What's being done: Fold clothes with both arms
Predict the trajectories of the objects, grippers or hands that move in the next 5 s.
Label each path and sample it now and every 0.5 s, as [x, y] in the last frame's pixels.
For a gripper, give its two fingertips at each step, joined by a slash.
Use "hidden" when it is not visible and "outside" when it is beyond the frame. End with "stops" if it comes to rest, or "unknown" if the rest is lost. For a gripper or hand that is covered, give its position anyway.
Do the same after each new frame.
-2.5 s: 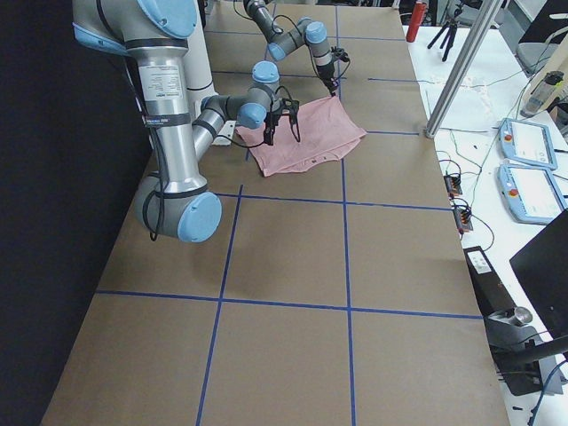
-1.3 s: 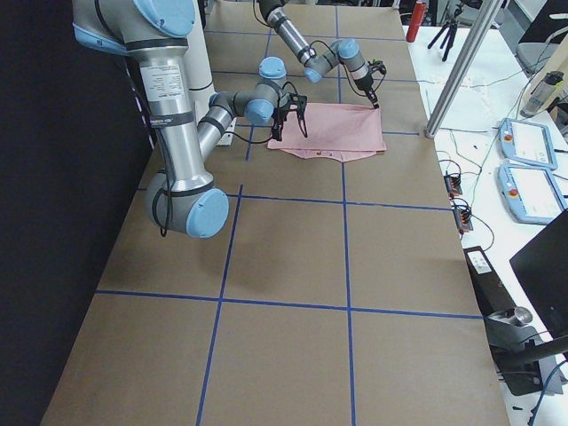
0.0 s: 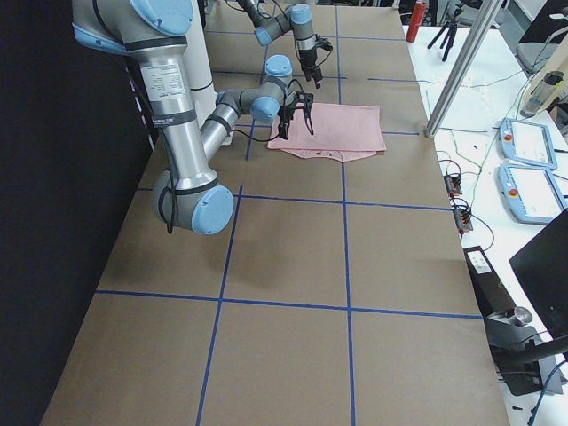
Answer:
robot's left gripper: [307, 85]/[315, 91] [272, 98]/[283, 105] [266, 101]/[276, 108] [267, 100]/[277, 108] [270, 103]/[276, 108] [272, 105]/[274, 107] stops
robot's right gripper: [291, 120]/[286, 139] [292, 121]/[288, 139] [293, 121]/[288, 139] [293, 121]/[289, 139] [294, 121]/[289, 139] [294, 121]/[289, 139] [293, 123]/[288, 141] [286, 131]/[277, 146] [289, 132]/[278, 146] [287, 137]/[277, 150] [285, 139]/[275, 151]

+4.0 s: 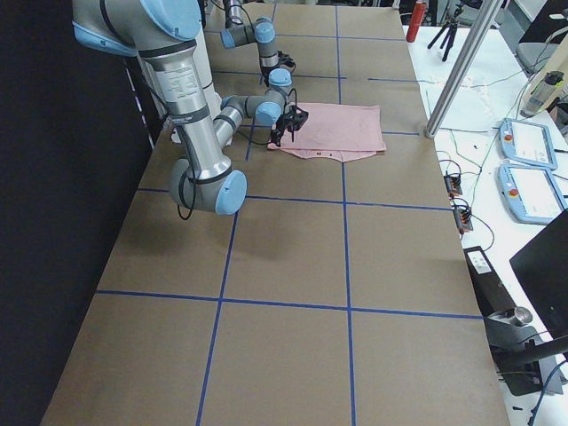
robot's left gripper: [275, 103]/[275, 103] [275, 103]/[276, 103] [276, 103]/[276, 103] [276, 102]/[276, 102] [277, 102]/[277, 102] [273, 95]/[273, 95] [262, 92]/[262, 92] [259, 90]/[259, 90] [280, 87]/[280, 87] [294, 91]/[294, 91] [328, 95]/[328, 95]
robot's right gripper: [289, 133]/[278, 146] [287, 137]/[277, 150] [285, 139]/[276, 151] [282, 144]/[279, 148] [281, 143]/[281, 143] [280, 139]/[280, 140] [267, 129]/[267, 130] [267, 128]/[267, 128] [285, 130]/[285, 131] [302, 135]/[302, 135] [335, 135]/[335, 135]

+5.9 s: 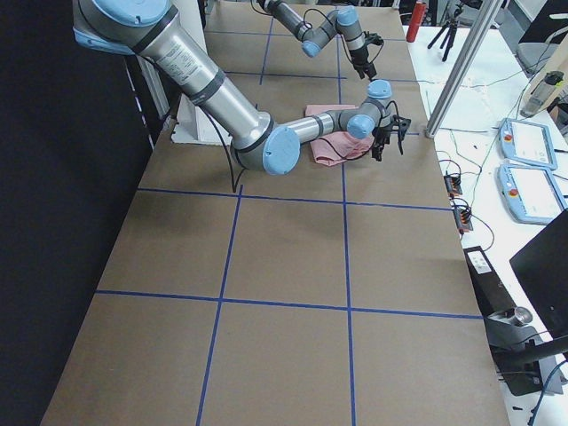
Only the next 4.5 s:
robot's left gripper: [362, 82]/[372, 87] [366, 60]/[373, 66] [361, 22]/[363, 29] outside/[343, 6] outside/[325, 2] outside/[323, 3] outside/[325, 4] outside/[322, 5] stops
robot's right gripper: [386, 144]/[378, 160] [405, 160]/[402, 177] [406, 212]/[413, 236] [371, 254]/[381, 285] [335, 262]/[342, 294] [327, 260]/[330, 292] [322, 271]/[322, 301] stops

